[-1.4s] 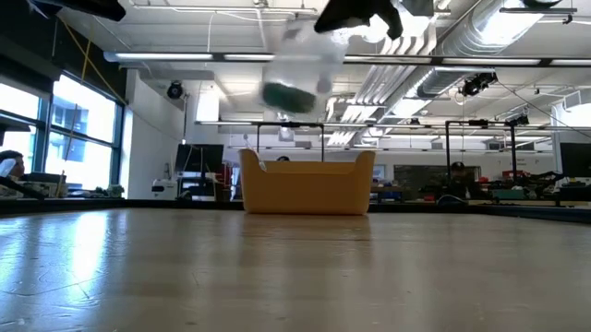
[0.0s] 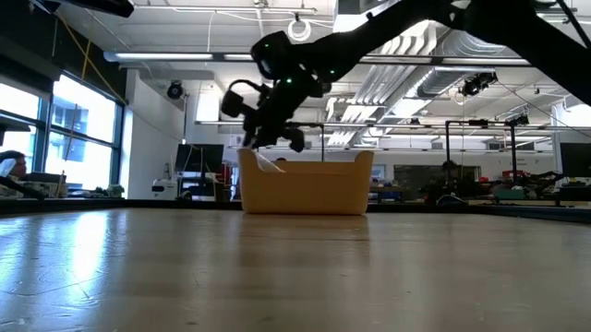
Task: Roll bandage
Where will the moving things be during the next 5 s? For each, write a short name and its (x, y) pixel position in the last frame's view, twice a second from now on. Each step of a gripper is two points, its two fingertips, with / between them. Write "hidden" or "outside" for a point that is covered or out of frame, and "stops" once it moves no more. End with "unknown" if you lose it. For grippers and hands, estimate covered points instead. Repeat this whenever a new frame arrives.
clear bag with green bandage roll: (280, 178) (260, 178) stops
yellow plastic bin: (306, 184) (286, 184) stops
robot's left gripper: (135, 6)/outside (134, 6)/outside (133, 7)/outside (146, 10)/outside (160, 33)/(160, 32) (165, 30)/(165, 29) (141, 42)/(141, 42) (146, 60)/(146, 60) (146, 80)/(145, 80) (152, 76)/(152, 76) (154, 91)/(154, 91)
robot's right gripper: (247, 147)/(249, 148) (230, 134)/(248, 142) (299, 101)/(301, 107) (493, 58)/(475, 85) (526, 11)/(494, 49) outside/(491, 27) (513, 32)/(511, 34) (528, 25)/(527, 26) (487, 69)/(487, 69) (468, 88)/(468, 88) (465, 91)/(465, 91)

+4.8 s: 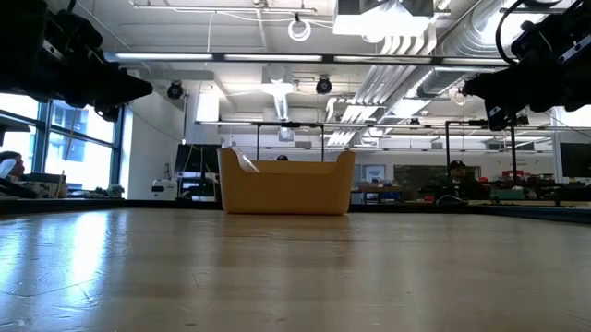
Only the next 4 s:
robot's left gripper: (154, 88)/(154, 88) (154, 91)/(154, 91) (146, 70)/(145, 70) stops

